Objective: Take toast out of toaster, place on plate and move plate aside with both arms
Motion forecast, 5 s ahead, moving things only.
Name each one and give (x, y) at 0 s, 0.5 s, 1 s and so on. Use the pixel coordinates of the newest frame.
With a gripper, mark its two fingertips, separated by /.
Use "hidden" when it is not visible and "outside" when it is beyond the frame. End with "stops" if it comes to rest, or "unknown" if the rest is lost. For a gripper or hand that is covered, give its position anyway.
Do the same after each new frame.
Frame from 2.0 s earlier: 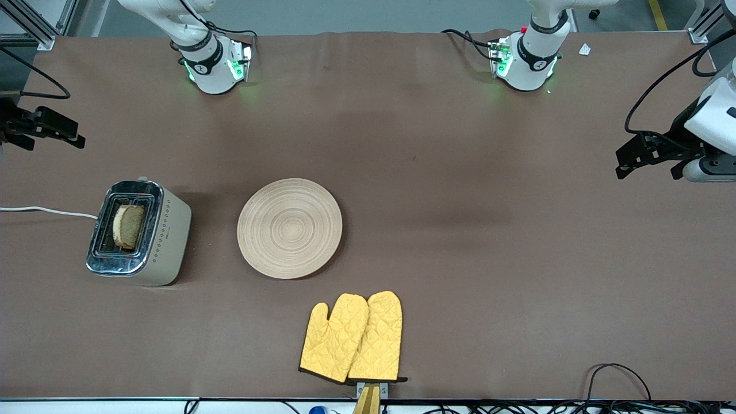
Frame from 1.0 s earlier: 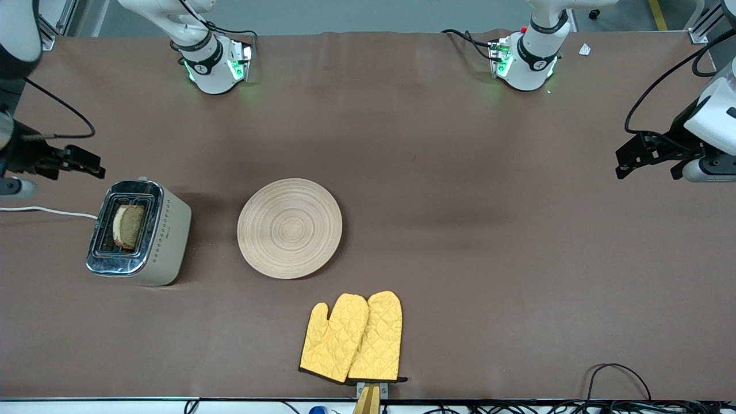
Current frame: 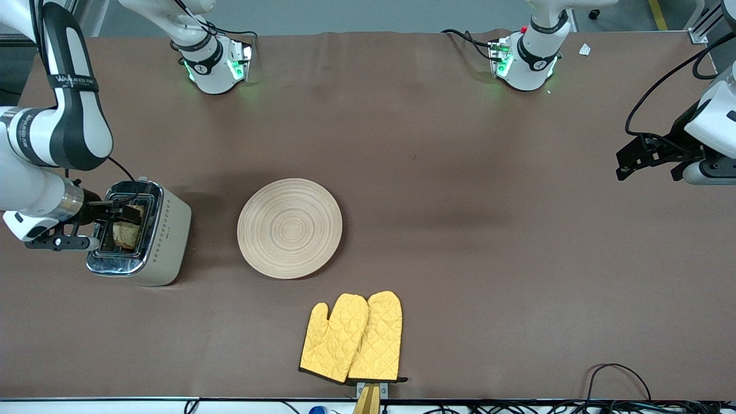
slice of toast: (128, 227) (127, 226) (121, 220) (117, 194) (203, 204) (267, 208) (296, 217) (293, 223) (284, 225) (275, 228) (273, 229)
robot's left gripper: (621, 176)/(671, 176) (620, 176)/(670, 177) (620, 176)/(670, 177) (620, 176)/(670, 177) (621, 176)/(671, 177) (620, 176)/(671, 177) (620, 176)/(670, 177) (619, 176)/(669, 177) (619, 176)/(669, 177) (611, 177)/(659, 177) (562, 174)/(602, 178)
robot's right gripper: (102, 220)/(136, 221) (117, 223)/(130, 223) (109, 214)/(113, 214) (94, 183)/(98, 182) (189, 191)/(193, 191) (263, 200)/(267, 200) (289, 213)/(292, 213) (267, 223)/(270, 223) (258, 221)/(264, 221) (217, 224)/(244, 224) (157, 223)/(191, 223)

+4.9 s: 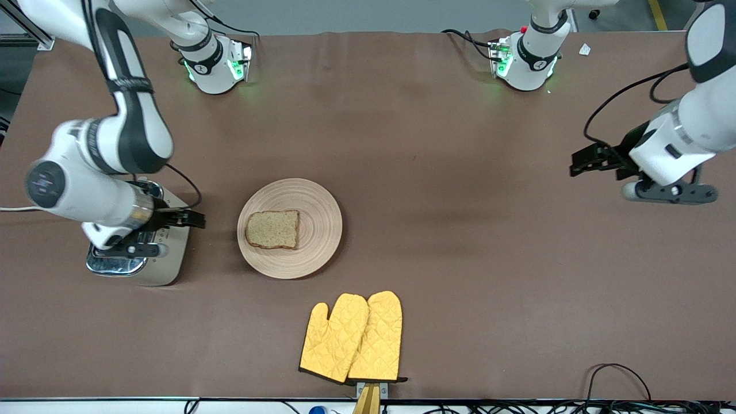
slice of toast: (273, 229) (273, 229) (273, 229) (273, 229) (273, 229) (273, 229) (273, 231) (287, 233) (340, 235) (424, 235) (488, 235)
round wooden plate: (290, 228) (290, 228) (290, 228) (290, 228) (290, 228) (290, 228) (289, 230) (303, 233) (357, 236) (443, 238) (508, 237)
robot's left gripper: (574, 172)/(616, 175) (502, 199)/(534, 202) (421, 231)/(446, 229) (349, 233)/(373, 230) (328, 231)/(351, 230) (322, 228)/(340, 228) (324, 228)/(328, 228) (333, 239)/(335, 239) (397, 243)/(398, 244) (496, 251)/(496, 252) (552, 248)/(552, 249)
robot's right gripper: (170, 225)/(203, 224) (98, 196)/(138, 195) (37, 160)/(85, 159) (34, 150)/(82, 148) (30, 149)/(79, 148) (29, 149)/(78, 148) (28, 150)/(77, 148) (26, 149)/(76, 148) (27, 149)/(77, 147) (30, 149)/(79, 146) (34, 149)/(83, 146)

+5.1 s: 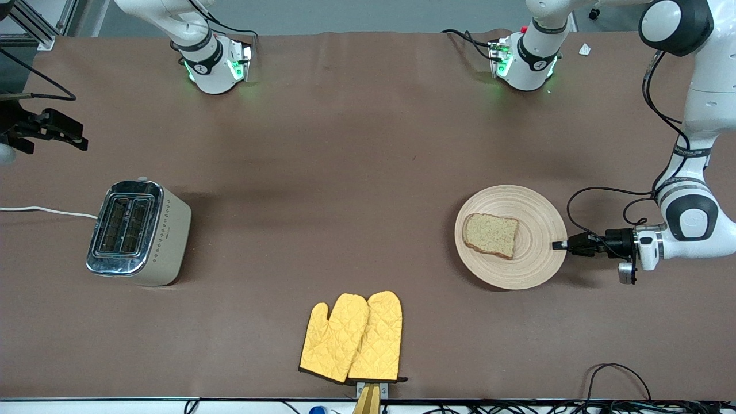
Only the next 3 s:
robot's left gripper: (553, 247)/(553, 248) (549, 245)/(549, 246) (573, 247)/(580, 255) (610, 238)/(634, 251) (615, 196)/(657, 206) (610, 167)/(659, 174) (606, 165)/(656, 171)

